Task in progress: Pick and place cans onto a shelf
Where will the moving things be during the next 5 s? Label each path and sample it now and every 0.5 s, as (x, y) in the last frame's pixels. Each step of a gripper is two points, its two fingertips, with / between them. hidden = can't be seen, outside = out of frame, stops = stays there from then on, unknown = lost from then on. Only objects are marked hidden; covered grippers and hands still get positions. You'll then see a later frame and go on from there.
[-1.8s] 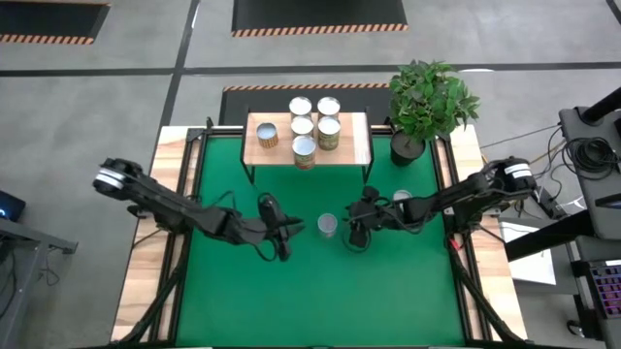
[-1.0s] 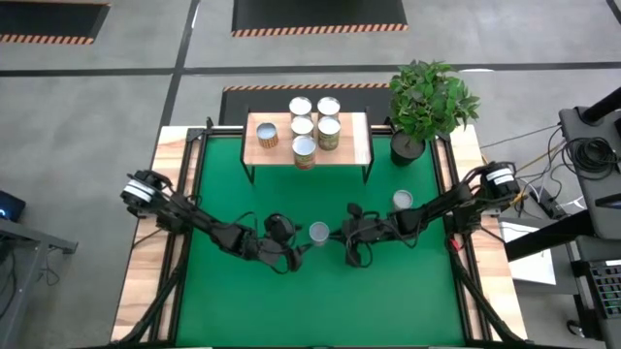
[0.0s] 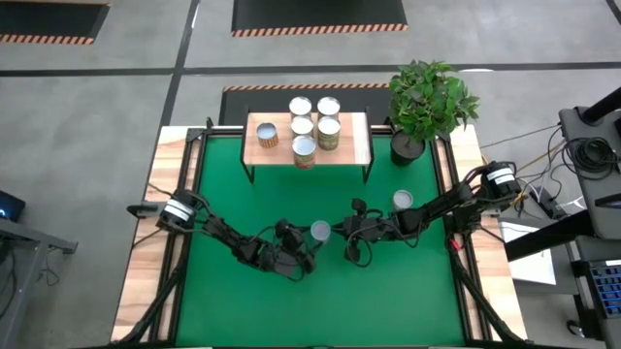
pink-labelled can: (320, 233) (319, 230) (318, 228) (311, 216) (279, 173) (265, 153) stops
robot's left gripper: (310, 229)/(321, 243) (311, 224)/(322, 238) (311, 223)/(321, 235) (308, 218)/(318, 230) (269, 167)/(283, 176) (258, 151)/(273, 157) stops
robot's right gripper: (331, 229)/(331, 228) (328, 235)/(328, 234) (327, 235)/(327, 234) (335, 227)/(335, 226) (343, 214)/(344, 213) stops

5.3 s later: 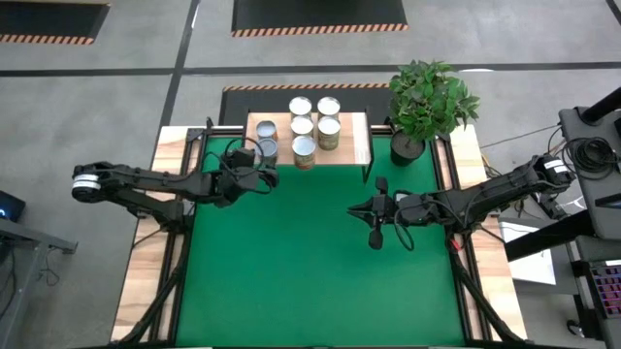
robot's left gripper: (256, 150)/(275, 157) (252, 154)/(270, 165) (251, 153)/(267, 170) stops
robot's right gripper: (347, 212)/(347, 210) (368, 209)/(368, 208) (400, 198)/(401, 197) (394, 204)/(409, 197) (393, 204)/(412, 195) (387, 206)/(405, 197) (391, 217)/(408, 206) (388, 224)/(404, 212) (381, 223)/(396, 211) (375, 224)/(387, 214) (351, 209)/(361, 196)

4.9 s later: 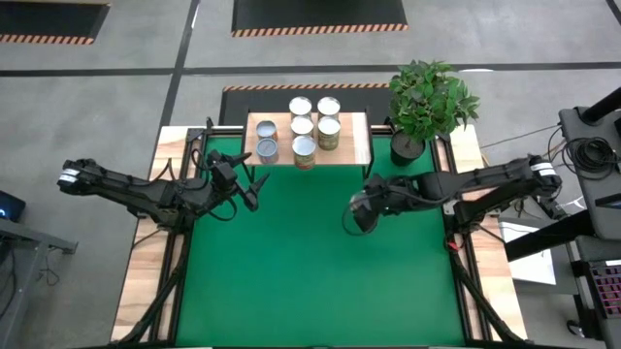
robot's left gripper: (252, 154)/(268, 173) (252, 154)/(268, 173) (252, 154)/(268, 173) (252, 154)/(268, 173) (252, 154)/(268, 173) (262, 164)/(270, 176) (273, 159)/(273, 159) (268, 146)/(268, 146) (266, 146)/(266, 146) (266, 133)/(266, 133) (264, 128)/(264, 128)
robot's right gripper: (354, 212)/(365, 200) (347, 188)/(357, 171) (352, 164)/(359, 147) (347, 162)/(355, 143) (346, 161)/(355, 141) (349, 201)/(352, 181) (353, 219)/(354, 213) (358, 216)/(358, 216) stops

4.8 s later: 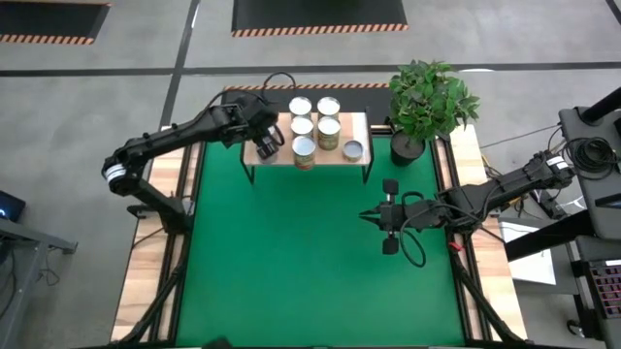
robot's left gripper: (264, 127)/(264, 127) (265, 128)/(265, 128) (267, 136)/(267, 136) (268, 151)/(268, 151) (268, 149)/(268, 149) (269, 146)/(269, 146) (277, 196)/(277, 196) (255, 203)/(255, 203) (241, 201)/(241, 201) stops
robot's right gripper: (359, 216)/(359, 216) (359, 216)/(359, 216) (359, 216)/(359, 216) (359, 216)/(359, 216) (359, 216)/(359, 216) (359, 216)/(359, 216) (365, 221)/(365, 221) (386, 215)/(386, 215) (400, 205)/(400, 205) (393, 211)/(393, 210) (394, 193)/(394, 193)

